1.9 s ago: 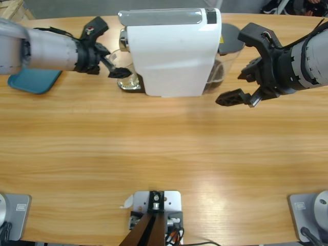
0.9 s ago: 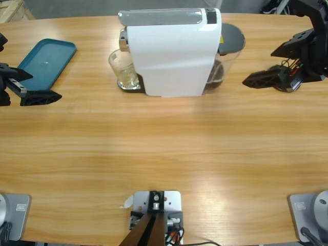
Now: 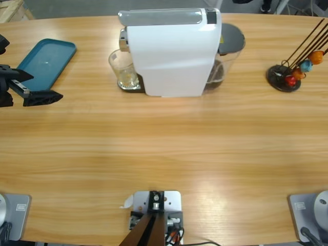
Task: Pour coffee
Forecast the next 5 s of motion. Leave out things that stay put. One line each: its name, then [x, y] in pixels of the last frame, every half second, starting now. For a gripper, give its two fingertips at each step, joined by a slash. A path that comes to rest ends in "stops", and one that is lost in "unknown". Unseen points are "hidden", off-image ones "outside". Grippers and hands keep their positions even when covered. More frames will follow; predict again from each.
robot's left gripper: [20, 75]/[48, 95] [20, 75]/[48, 95] [20, 75]/[48, 95] [22, 76]/[49, 96] [23, 77]/[50, 96] [23, 77]/[51, 97] [23, 77]/[51, 97] [23, 77]/[51, 97] [25, 78]/[52, 98] [32, 80]/[57, 99] [42, 85]/[64, 108]
robot's right gripper: outside outside outside outside [209, 0]/[209, 0] outside outside [212, 3]/[212, 3] outside [250, 71]/[264, 55] [249, 116]/[261, 97]

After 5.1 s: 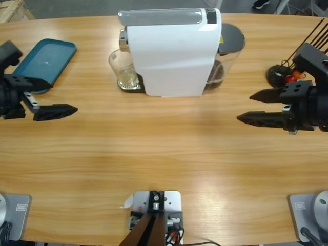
robot's left gripper: [40, 85]/[62, 109] [23, 78]/[46, 104] stops
robot's right gripper: [248, 117]/[259, 98] [243, 119]/[254, 100] [242, 118]/[254, 100] [242, 120]/[254, 99] [238, 126]/[257, 95] [237, 126]/[257, 95] [237, 126]/[257, 95] [237, 125]/[257, 95] [236, 126]/[256, 96] stops

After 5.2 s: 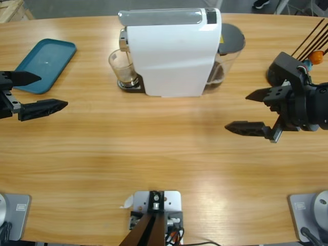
robot's left gripper: [25, 77]/[49, 103] [25, 78]/[49, 104] [26, 78]/[50, 104] [27, 79]/[51, 104] [26, 77]/[51, 102] [26, 76]/[51, 101] [22, 66]/[49, 89] [72, 66]/[97, 86] [102, 63]/[125, 80] [112, 65]/[123, 73] [102, 66]/[125, 82]

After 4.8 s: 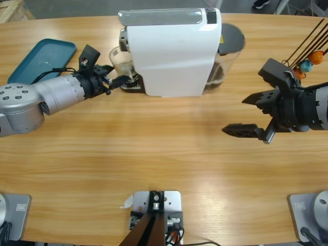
clear glass cup: [124, 65] [125, 64] [125, 63] [125, 63] [124, 64] [124, 64] [124, 63] [119, 65] [98, 65] [77, 62] [56, 59]
robot's left gripper: [108, 70]/[118, 76] [102, 76]/[123, 93] [94, 60]/[111, 76] [103, 60]/[115, 72] [108, 56]/[119, 67] [111, 52]/[122, 62] [117, 54]/[122, 58] [114, 56]/[119, 61] [92, 56]/[98, 61] [38, 39]/[49, 41] [13, 47]/[23, 46]

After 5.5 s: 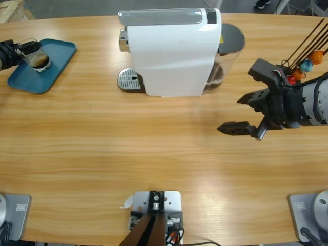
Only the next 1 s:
robot's left gripper: [20, 50]/[30, 48] [15, 48]/[38, 46] [3, 29]/[26, 37]

